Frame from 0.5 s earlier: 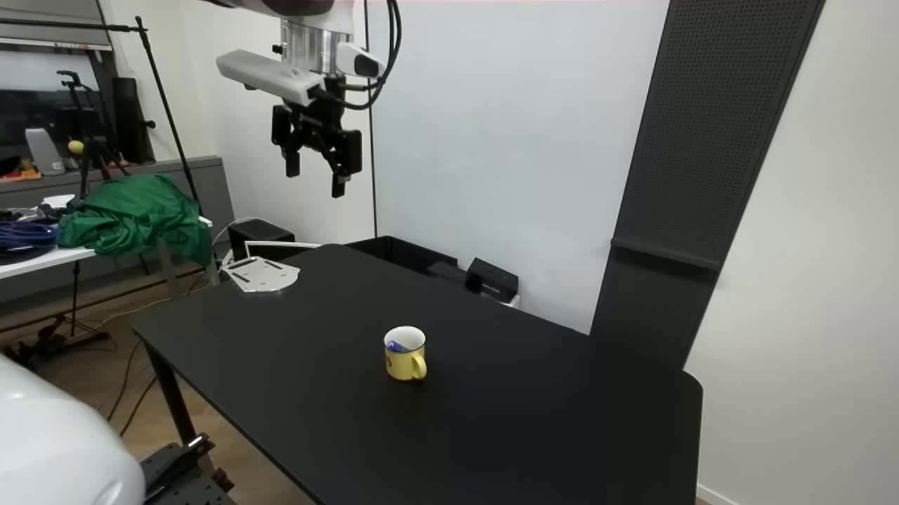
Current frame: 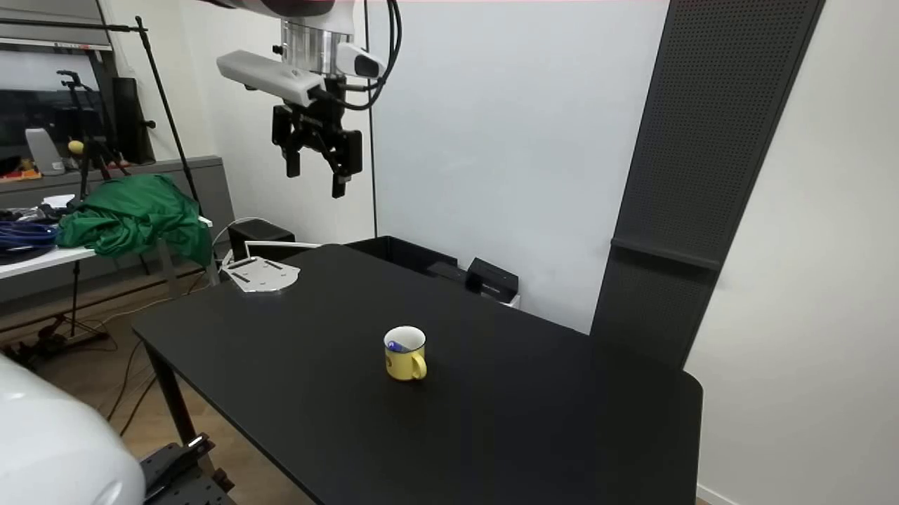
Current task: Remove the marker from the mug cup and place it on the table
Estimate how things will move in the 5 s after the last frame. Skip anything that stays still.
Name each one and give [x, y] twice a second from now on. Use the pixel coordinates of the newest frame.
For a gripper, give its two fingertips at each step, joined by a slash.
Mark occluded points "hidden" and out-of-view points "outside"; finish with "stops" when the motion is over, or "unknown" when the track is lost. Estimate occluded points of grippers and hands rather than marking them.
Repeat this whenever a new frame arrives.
gripper: [337, 195]/[296, 176] [343, 196]/[301, 178] [399, 221]/[360, 208] [426, 271]/[388, 260] [421, 293]/[383, 283] [420, 284]/[383, 275] [417, 313]/[381, 302] [411, 346]/[375, 333] [406, 357]/[370, 345] [411, 346]/[376, 334] [412, 349]/[377, 337]

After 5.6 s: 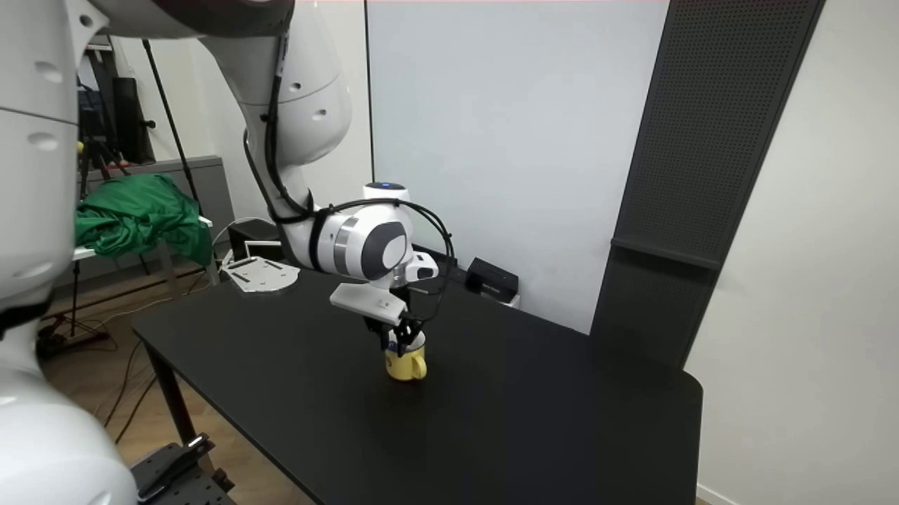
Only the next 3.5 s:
blue-capped marker: [402, 353] [400, 348] [392, 309] [377, 276] [363, 295] [369, 325] [374, 347] [372, 369]
gripper: [402, 353]/[386, 347] [398, 349]/[389, 346] [390, 310]/[382, 308] [375, 280]/[366, 278] [360, 300]/[351, 297] [375, 333]/[366, 331] [379, 355]/[370, 353] [386, 359]/[364, 354]

